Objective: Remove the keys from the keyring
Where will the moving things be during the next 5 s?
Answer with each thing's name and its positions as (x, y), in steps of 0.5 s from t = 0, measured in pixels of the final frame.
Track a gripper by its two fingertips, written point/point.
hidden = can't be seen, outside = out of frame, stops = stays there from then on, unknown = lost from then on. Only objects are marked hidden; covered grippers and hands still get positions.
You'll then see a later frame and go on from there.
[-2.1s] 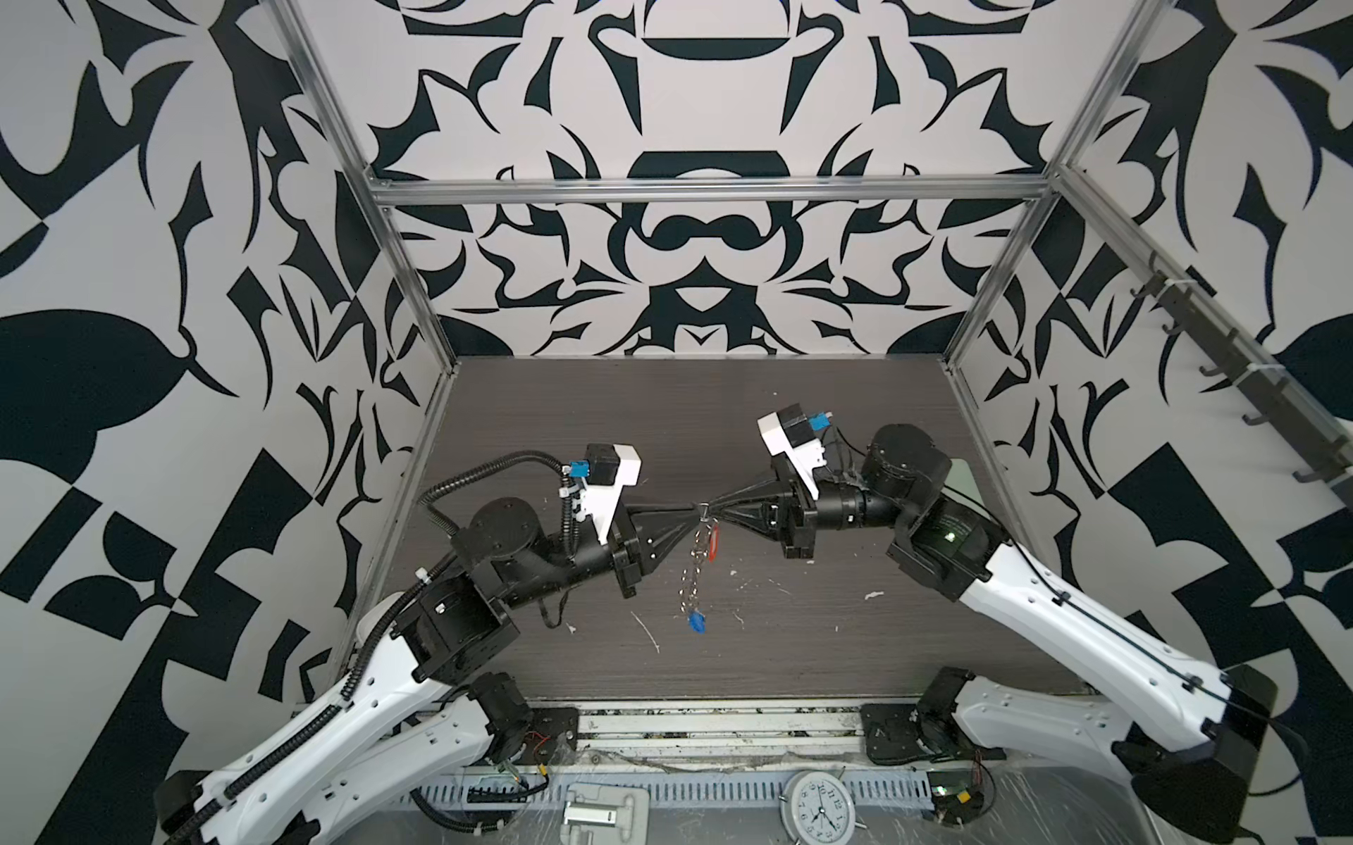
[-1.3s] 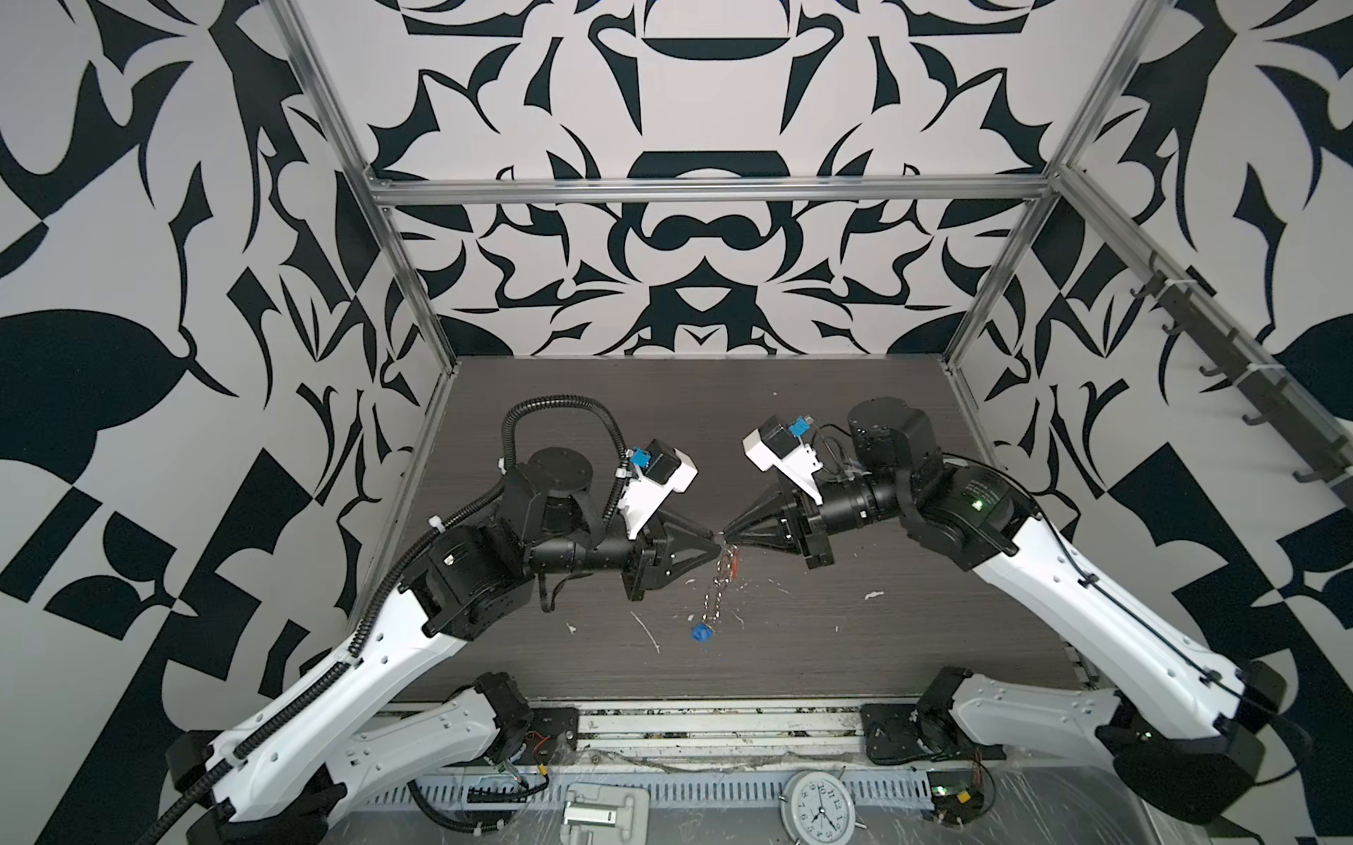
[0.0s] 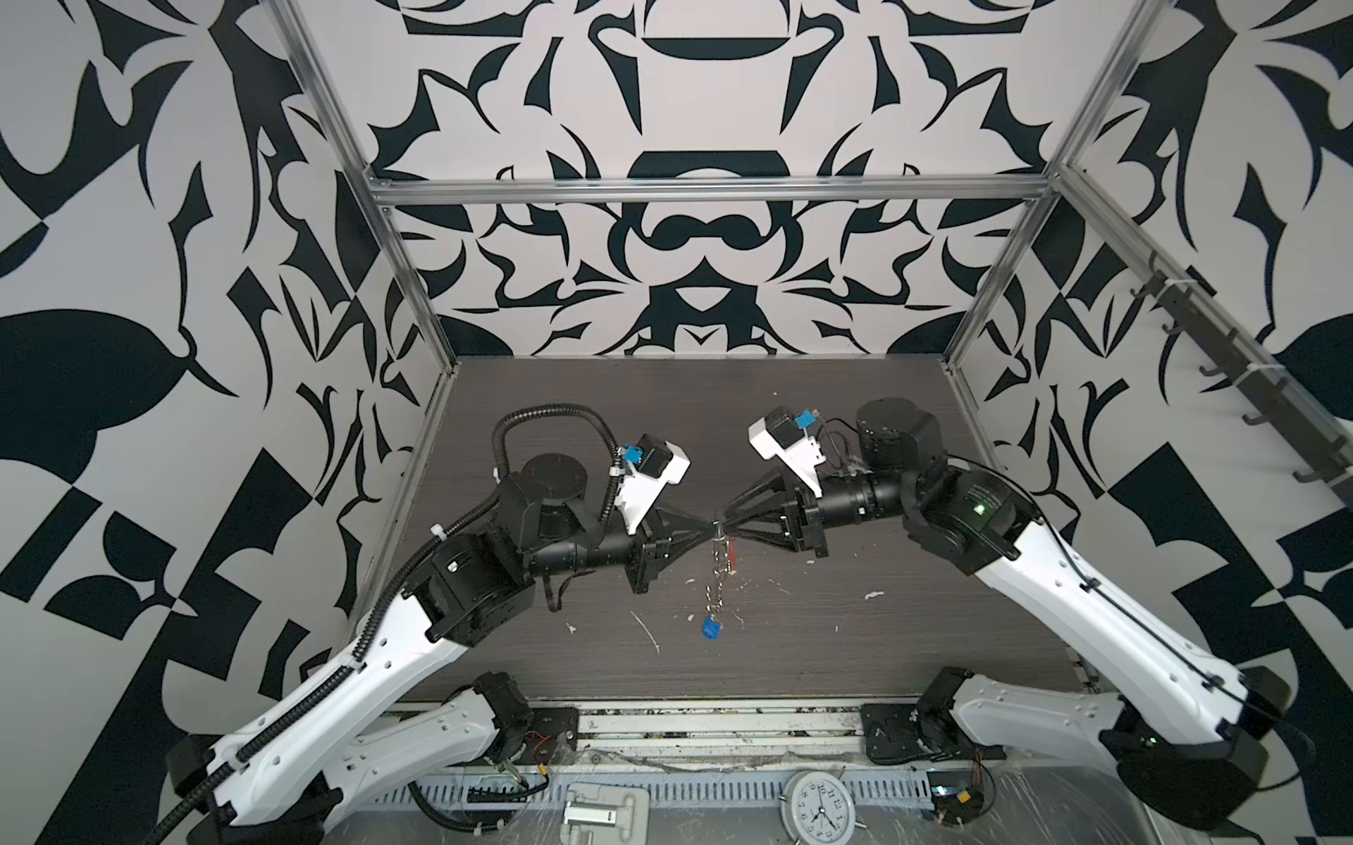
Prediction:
metal keyring holder with rings: (717, 566) (710, 549) (708, 537) (702, 533) (700, 532) (701, 543) (700, 551) (704, 553) (715, 563) stops
red-headed key: (729, 558) (721, 534) (719, 522) (721, 512) (718, 519) (712, 535) (712, 543) (715, 543) (726, 549) (734, 562) (731, 559)
blue-headed key: (710, 630) (712, 613) (702, 587) (696, 597) (688, 598) (691, 609) (687, 615) (710, 615) (713, 621) stops
robot's left gripper: (714, 530)/(714, 530) (706, 512)/(706, 512) (706, 504)/(706, 504) (701, 495)/(701, 495) (699, 491)/(699, 491) (700, 508)/(700, 508) (703, 512)/(703, 512) (704, 513)/(704, 513) (703, 512)/(713, 534) (713, 544)/(715, 547) (719, 544)/(720, 546)

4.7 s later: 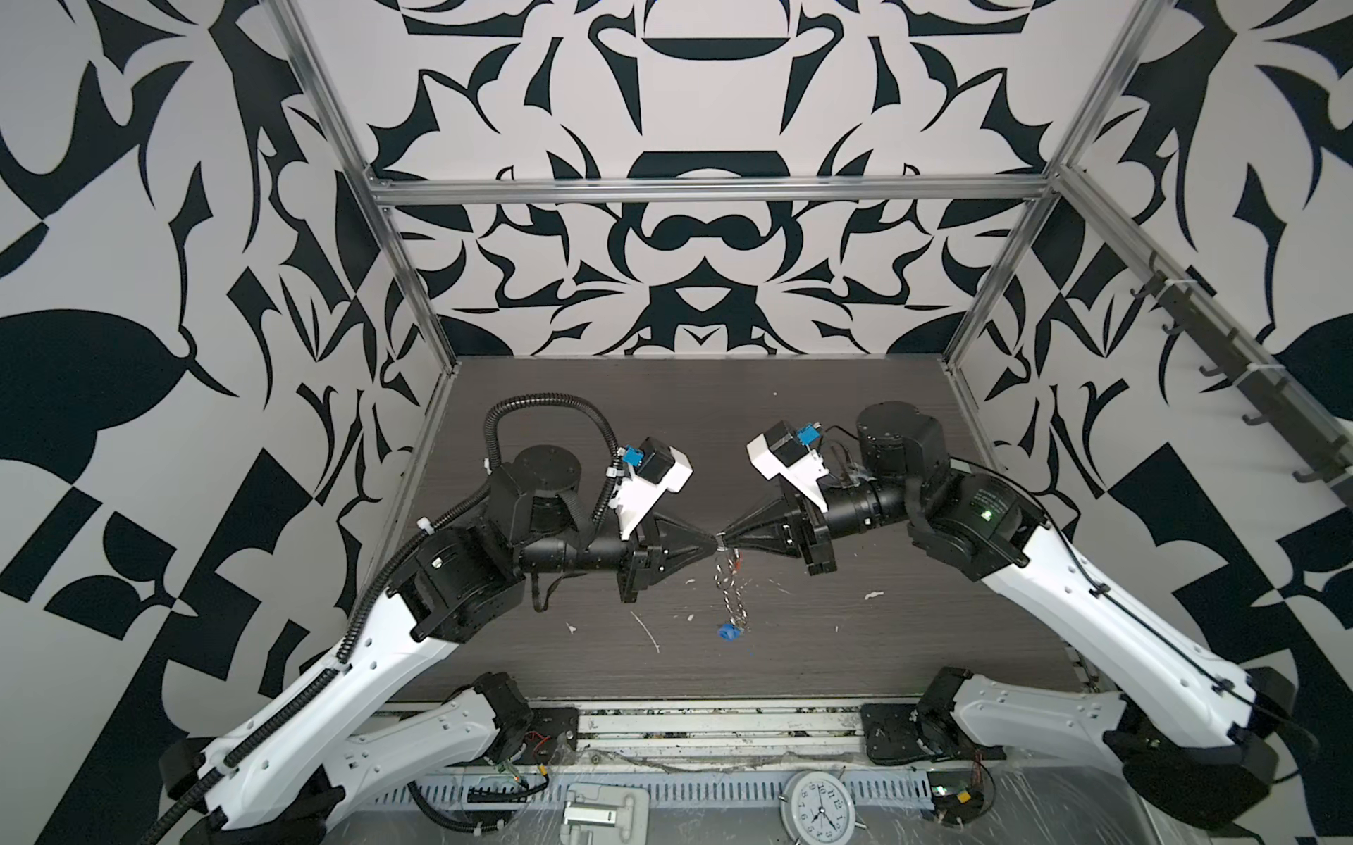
metal keyring holder with rings: (725, 579) (716, 566) (707, 553) (703, 546) (702, 541) (702, 543) (702, 544) (700, 546) (696, 547) (702, 554) (712, 572)
red-headed key: (736, 568) (728, 553) (719, 537) (717, 526) (717, 518) (720, 523) (724, 528) (719, 532) (710, 536) (713, 542) (725, 562)
blue-headed key: (727, 634) (717, 623) (707, 612) (702, 606) (700, 602) (709, 604) (719, 606) (712, 609) (693, 614) (701, 618) (717, 638)
robot's left gripper: (714, 544)/(716, 549) (720, 544)/(720, 544) (709, 522)/(709, 522) (708, 510)/(708, 510) (703, 503)/(703, 503) (703, 503)/(703, 503) (699, 510)/(699, 510) (698, 509)/(698, 509) (700, 511)/(700, 511) (694, 507)/(701, 521) (705, 526)/(711, 537)
robot's right gripper: (724, 538)/(724, 538) (722, 539)/(722, 538) (731, 525)/(734, 497) (714, 530)/(716, 500) (711, 528)/(712, 513) (696, 531)/(697, 517) (718, 550)/(720, 519) (711, 517)/(713, 494) (706, 512)/(705, 504) (708, 514)/(708, 513) (722, 540)/(722, 539)

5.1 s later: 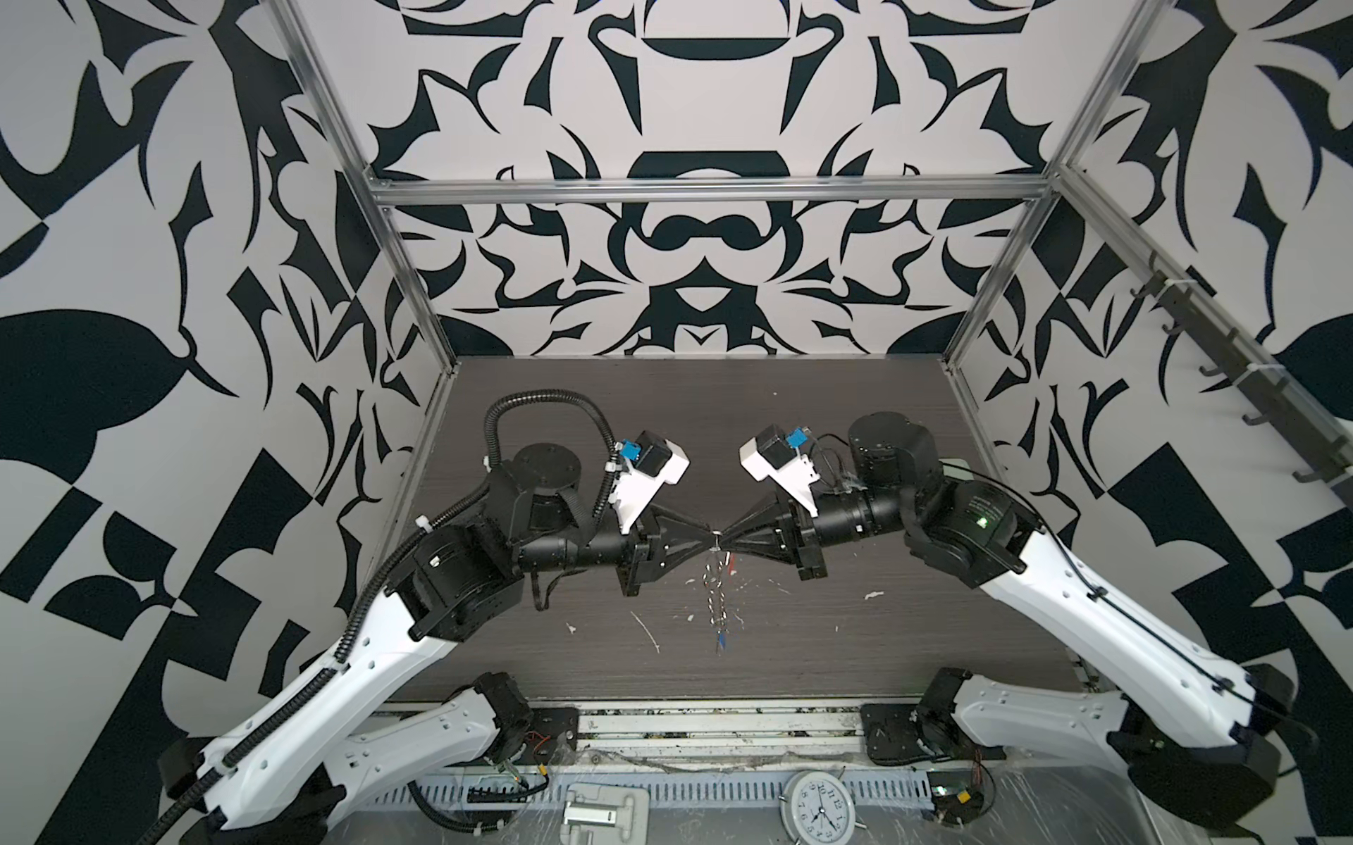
metal keyring holder with rings: (715, 577) (712, 578) (708, 575) (710, 575) (706, 560) (710, 558) (705, 559) (701, 563) (688, 566) (686, 564) (697, 560)
red-headed key: (727, 566) (726, 565) (725, 564) (725, 562) (723, 549) (719, 542) (717, 534) (718, 532) (710, 536) stops
blue-headed key: (721, 642) (713, 642) (702, 627) (704, 638) (708, 615) (721, 615) (704, 621) (700, 633) (679, 627) (691, 614) (718, 602)
robot's left gripper: (708, 531)/(714, 541) (713, 542)/(716, 547) (710, 538)/(716, 548) (714, 537)/(714, 537) (702, 526)/(702, 526) stops
robot's right gripper: (720, 544)/(720, 543) (721, 547)/(720, 546) (718, 548)/(718, 548) (719, 545)/(719, 544) (732, 534)/(735, 505) (720, 528)/(720, 513) (712, 544)/(713, 522) (715, 527)/(715, 525) (706, 542)/(707, 541) (703, 546)/(704, 544) (718, 569)/(727, 537)

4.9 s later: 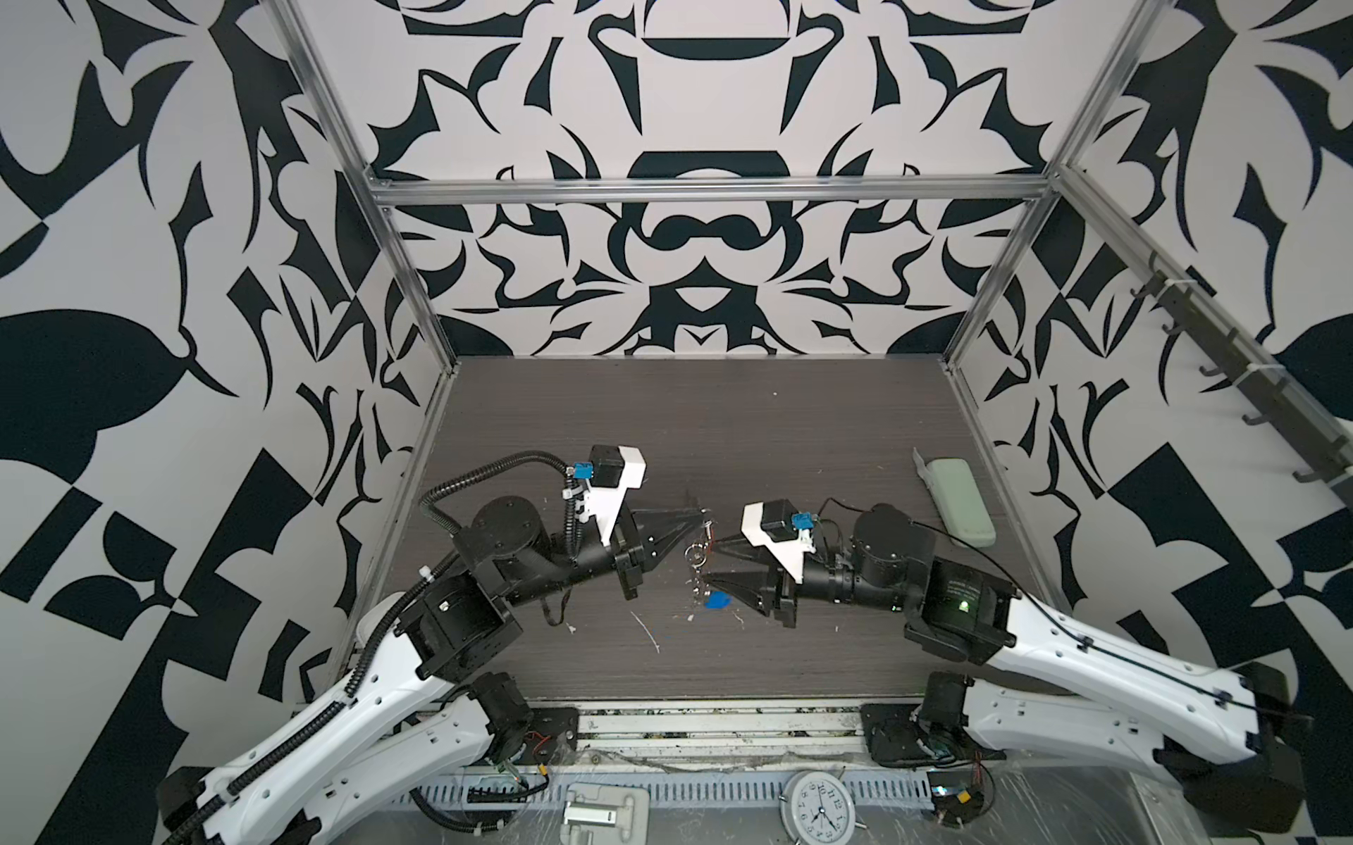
metal keyring holder with rings: (696, 560) (703, 561) (704, 575) (704, 575) (705, 576) (714, 587) (722, 593) (724, 595) (715, 582) (707, 565) (706, 562)
red-headed key: (706, 545) (709, 548) (712, 560) (712, 560) (714, 561) (723, 572) (731, 579) (732, 580) (728, 572) (721, 556) (717, 543)
blue-headed key: (719, 602) (716, 602) (696, 634) (703, 632) (711, 635) (718, 644) (724, 650) (727, 654) (713, 638) (699, 618) (707, 622)
robot's left gripper: (701, 515)/(701, 515) (698, 516)/(698, 516) (705, 536)/(705, 536) (703, 535)/(703, 535) (703, 532)/(703, 532) (694, 526)/(702, 541) (706, 549)/(711, 558) (716, 554)/(719, 560) (709, 547)/(709, 547) (706, 530)/(706, 530) (706, 522)/(706, 522)
robot's right gripper: (704, 576)/(710, 547) (728, 554)/(739, 522) (739, 538)/(745, 503) (719, 547)/(716, 527) (710, 538)/(709, 537) (718, 545)/(718, 545) (724, 559)/(724, 559) (724, 559)/(724, 558) (722, 550)/(723, 529) (727, 540)/(731, 513) (718, 545)/(719, 513)

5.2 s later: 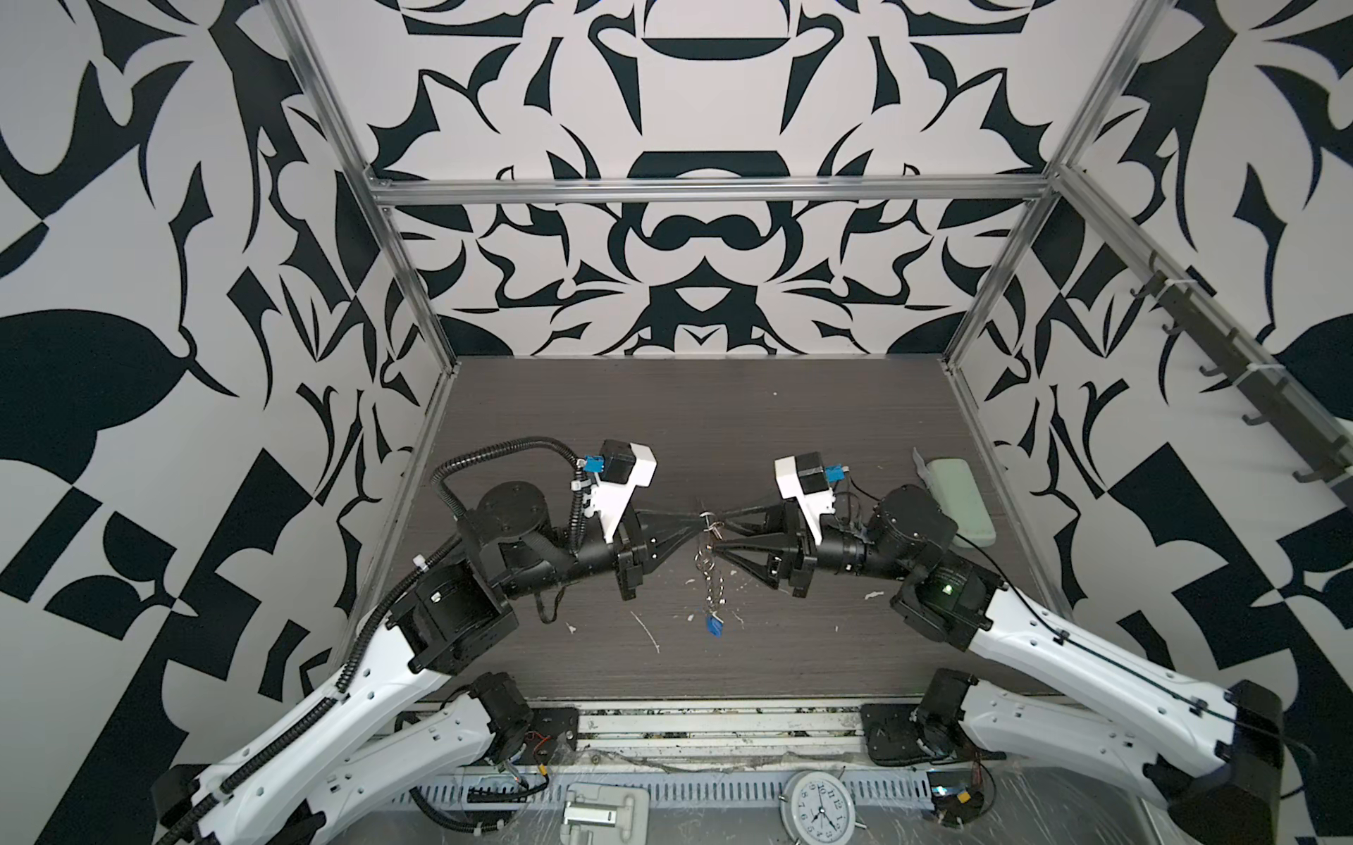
metal keyring holder with rings: (706, 564) (689, 559) (677, 552) (680, 548) (664, 566) (647, 584) (636, 594) stops
red-headed key: (717, 539) (708, 546) (704, 560) (723, 561) (738, 563) (753, 565) stops
blue-headed key: (715, 627) (681, 608) (676, 595) (701, 589) (683, 608) (665, 628) stops
robot's left gripper: (705, 522)/(705, 522) (703, 522)/(703, 522) (701, 510)/(701, 510) (673, 505)/(673, 505) (661, 552)/(661, 552) (630, 546)/(658, 543) (605, 490)/(656, 486) (474, 448)/(533, 422) (450, 507)/(502, 483) (466, 493)/(517, 475) (469, 488)/(521, 471)
robot's right gripper: (714, 545)/(716, 519) (711, 537)/(711, 536) (689, 571)/(689, 570) (741, 549)/(742, 548) (759, 569)/(759, 569) (762, 572)/(762, 571) (751, 550)/(793, 541) (792, 510)/(837, 502) (802, 508)/(849, 504) (813, 484)/(865, 488) (887, 481)/(945, 494)

